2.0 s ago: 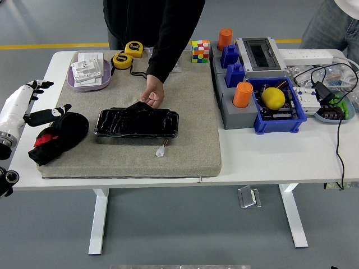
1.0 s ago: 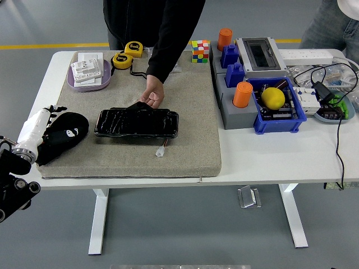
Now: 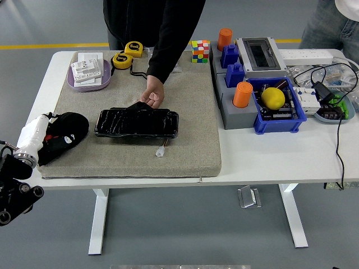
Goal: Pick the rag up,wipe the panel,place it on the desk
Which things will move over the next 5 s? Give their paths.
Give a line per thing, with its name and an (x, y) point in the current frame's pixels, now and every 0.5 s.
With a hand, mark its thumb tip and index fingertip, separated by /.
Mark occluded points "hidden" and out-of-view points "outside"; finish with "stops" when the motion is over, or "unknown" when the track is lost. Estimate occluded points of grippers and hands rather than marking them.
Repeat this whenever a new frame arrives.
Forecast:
black rag with red tag: (59, 138) (57, 138) (57, 139) (57, 135) (60, 119) (75, 114) (94, 119) (112, 122) (128, 124) (140, 125) (149, 127)
left robot hand: (77, 133)/(62, 117) (70, 129)/(58, 115) (67, 127)/(57, 115) (66, 122)/(58, 109) (70, 107)/(62, 92) (86, 102)/(78, 87) (105, 108)/(99, 92) (123, 113)/(118, 96) (139, 116)/(136, 99) (151, 117)/(149, 100) (160, 118)/(159, 101)
right robot hand: (333, 267)/(358, 268) (334, 267)/(358, 268) (334, 266)/(358, 268) (335, 265)/(358, 268) (335, 264)/(358, 268) (336, 264)/(358, 268) (338, 265)/(358, 268) (340, 264)/(358, 268) (342, 264)/(358, 268) (344, 263)/(358, 268) (345, 263)/(358, 268)

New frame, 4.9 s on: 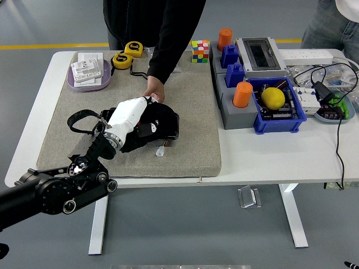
black rag with red tag: (148, 127) (156, 126) (156, 127) (152, 125) (144, 123) (132, 119) (114, 116) (99, 115) (97, 116) (115, 118) (135, 121)
left robot hand: (158, 118)/(156, 101) (167, 118)/(166, 101) (168, 119)/(167, 102) (163, 118)/(162, 101) (156, 115)/(154, 98) (142, 112)/(140, 94) (124, 108)/(120, 91) (110, 106)/(105, 90) (108, 106)/(103, 90) (126, 109)/(122, 92) (147, 113)/(145, 96)

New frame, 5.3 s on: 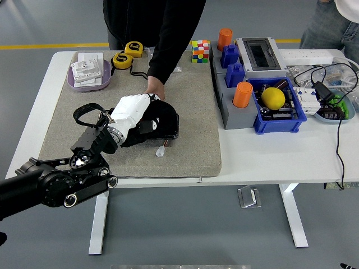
black rag with red tag: (148, 123) (157, 126) (155, 126) (146, 124) (128, 120) (110, 117) (99, 117) (112, 118) (136, 120) (153, 123) (160, 127)
left robot hand: (159, 116)/(159, 99) (168, 119)/(169, 102) (167, 120)/(167, 102) (157, 117)/(157, 99) (138, 112)/(137, 95) (120, 109)/(117, 92) (109, 108)/(107, 91) (123, 110)/(120, 92) (147, 113)/(146, 95) (164, 117)/(165, 99) (171, 122)/(173, 104)

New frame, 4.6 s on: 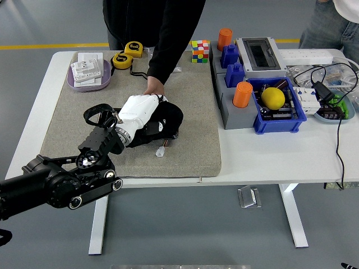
black rag with red tag: (154, 124) (161, 128) (154, 125) (140, 122) (127, 119) (116, 118) (101, 117) (84, 119) (71, 121) (63, 128) (58, 136)
left robot hand: (165, 118)/(167, 100) (173, 123)/(175, 105) (165, 119)/(167, 101) (151, 115)/(151, 98) (138, 112)/(137, 95) (126, 110)/(125, 93) (112, 109)/(110, 92) (94, 110)/(91, 94) (81, 111)/(77, 96) (73, 117)/(68, 102) (69, 124)/(63, 110)

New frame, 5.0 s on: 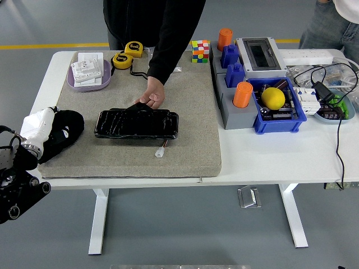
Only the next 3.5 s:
left robot hand: (69, 124)/(63, 110) (77, 126)/(67, 110) (85, 118)/(68, 100) (85, 95)/(65, 77) (76, 67)/(55, 50) (71, 59)/(51, 42) (73, 68)/(52, 43) (52, 50)/(34, 32)
right robot hand: (339, 267)/(358, 268) (339, 267)/(358, 268) (339, 267)/(358, 268) (339, 266)/(358, 268) (338, 265)/(358, 268) (338, 260)/(358, 268) (335, 259)/(358, 268) (334, 260)/(358, 268)

